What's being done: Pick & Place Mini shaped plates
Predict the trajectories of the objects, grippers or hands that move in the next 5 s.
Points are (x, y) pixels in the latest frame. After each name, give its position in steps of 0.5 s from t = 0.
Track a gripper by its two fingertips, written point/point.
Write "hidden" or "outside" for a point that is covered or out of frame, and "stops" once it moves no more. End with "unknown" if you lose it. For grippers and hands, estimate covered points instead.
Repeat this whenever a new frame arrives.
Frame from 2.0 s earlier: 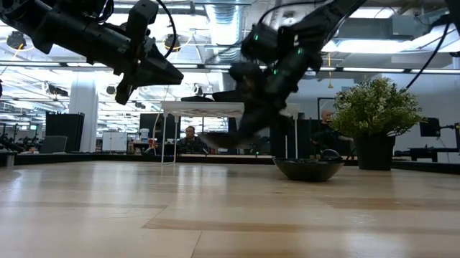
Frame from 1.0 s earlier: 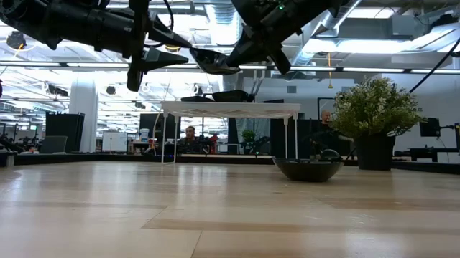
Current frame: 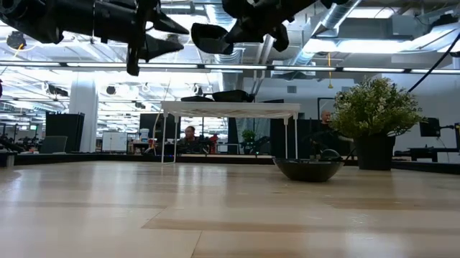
small black shaped plate: (212, 39) (212, 36) (208, 46) (203, 55) (202, 49) (198, 45) (195, 42) (195, 40) (195, 39) (195, 38) (195, 35)
robot's left gripper: (182, 73)/(187, 61) (177, 67)/(183, 58) (178, 68)/(184, 57) (176, 69)/(184, 59) (171, 77)/(181, 69) (172, 76)/(181, 67) (175, 76)/(183, 66) (179, 74)/(183, 67) (181, 70)/(181, 69) stops
robot's right gripper: (226, 38)/(226, 38) (226, 35)/(226, 35) (229, 44)/(229, 44) (216, 50)/(216, 50) (216, 42)/(216, 42) (210, 38)/(210, 38) (207, 33)/(207, 33) stops

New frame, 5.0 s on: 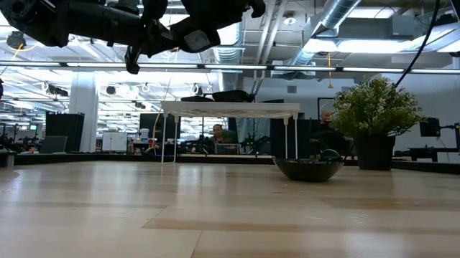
small black shaped plate: (195, 35) (194, 36) (193, 37) (195, 39) (201, 39) (211, 45) (202, 61) (198, 67) (195, 73) (198, 79) (195, 84)
robot's left gripper: (182, 66)/(182, 66) (182, 66)/(182, 66) (181, 69)/(181, 69) (181, 72)/(181, 72) (191, 69)/(191, 69) (200, 77)/(200, 76) (191, 86)/(191, 85) (183, 80)/(183, 80) (186, 94)/(186, 94) (187, 102)/(187, 102) (186, 109)/(186, 109)
robot's right gripper: (206, 31)/(207, 31) (200, 31)/(203, 31) (201, 19)/(207, 19) (217, 14)/(226, 11) (270, 55)/(273, 54) (291, 55)/(295, 57) (302, 47)/(306, 52) (306, 43)/(310, 48) stops

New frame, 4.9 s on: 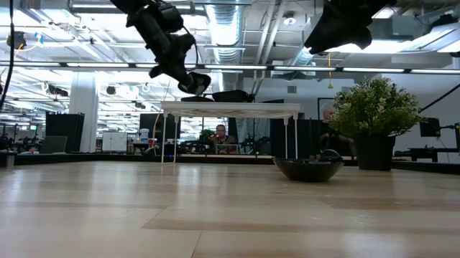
small black shaped plate: (195, 83) (196, 85) (196, 87) (196, 87) (196, 87) (196, 89) (197, 94) (198, 99) stops
robot's left gripper: (185, 106)/(185, 106) (187, 110)/(187, 110) (187, 110)/(187, 110) (186, 111)/(186, 111) (186, 110)/(186, 110) (186, 111)/(186, 110) (185, 112)/(188, 110) (182, 93)/(185, 90) (194, 64)/(196, 58) (207, 55)/(207, 47) (204, 69)/(204, 62)
robot's right gripper: (306, 44)/(310, 50) (306, 43)/(310, 49) (306, 43)/(310, 49) (306, 43)/(310, 49) (306, 43)/(310, 49) (304, 40)/(308, 46) (304, 40)/(308, 46) (304, 40)/(308, 46) (304, 40)/(308, 46) (303, 49)/(307, 56) (308, 101)/(317, 107)

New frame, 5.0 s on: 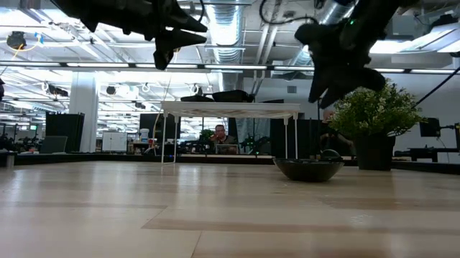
small black shaped plate: (297, 165) (297, 165) (297, 165) (297, 165) (297, 165) (297, 165) (297, 165) (294, 161) (280, 135) (258, 94) (241, 62)
robot's left gripper: (204, 69)/(204, 62) (204, 69)/(204, 62) (202, 56)/(200, 48) (173, 38)/(170, 30) (161, 32)/(158, 24) (161, 32)/(158, 24) (161, 32)/(158, 24) (161, 32)/(158, 24) (160, 33)/(157, 24) (165, 45)/(162, 35) (176, 76)/(174, 60)
robot's right gripper: (308, 101)/(317, 107) (315, 129)/(338, 137) (301, 156)/(324, 163) (298, 153)/(320, 160) (297, 165)/(319, 171) (300, 172)/(320, 176) (303, 173)/(311, 174) (305, 169)/(305, 169) (298, 142)/(298, 142) (265, 90)/(265, 90) (258, 61)/(258, 61)

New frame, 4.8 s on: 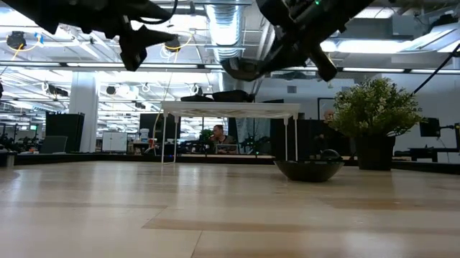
small black shaped plate: (244, 70) (236, 51) (229, 32) (204, 34) (202, 37) (199, 37) (197, 37) (195, 36) (195, 37) (194, 44) (192, 54)
robot's left gripper: (172, 67)/(169, 52) (178, 74)/(180, 63) (178, 69)/(181, 59) (178, 73)/(184, 66) (177, 69)/(183, 62) (177, 69)/(183, 61) (180, 64)/(180, 63) (181, 63)/(181, 63) (181, 68)/(181, 68) (180, 74)/(180, 74) (179, 81)/(179, 81)
robot's right gripper: (258, 72)/(258, 72) (261, 50)/(261, 50) (241, 27)/(241, 27) (214, 26)/(214, 26) (212, 25)/(212, 25) (205, 25)/(205, 25) (206, 27)/(206, 27) (201, 26)/(204, 25) (199, 28)/(208, 25) (211, 34)/(224, 29) (207, 25)/(220, 23)

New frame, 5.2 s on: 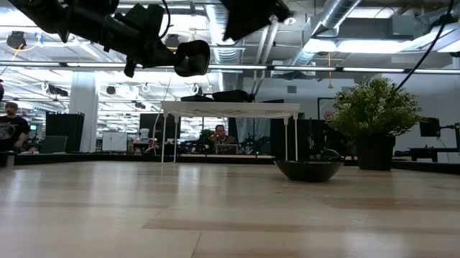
small black shaped plate: (192, 59) (194, 52) (189, 55) (197, 66) (194, 76) (197, 83) (196, 86) (195, 88) (195, 90) stops
robot's left gripper: (179, 86)/(179, 86) (182, 80)/(182, 80) (177, 82)/(177, 82) (185, 90)/(185, 90) (182, 97)/(182, 97) (186, 104)/(186, 104) (187, 106)/(187, 106) (181, 105)/(181, 105) (184, 115)/(184, 115) stops
robot's right gripper: (220, 40)/(230, 40) (250, 57)/(250, 57) (263, 53)/(264, 53) (277, 52)/(277, 52) (289, 45)/(289, 45) (294, 36)/(294, 36) (316, 36)/(316, 36) (319, 37)/(319, 37) (333, 24)/(333, 24) (337, 23)/(337, 23) (338, 24)/(338, 24)

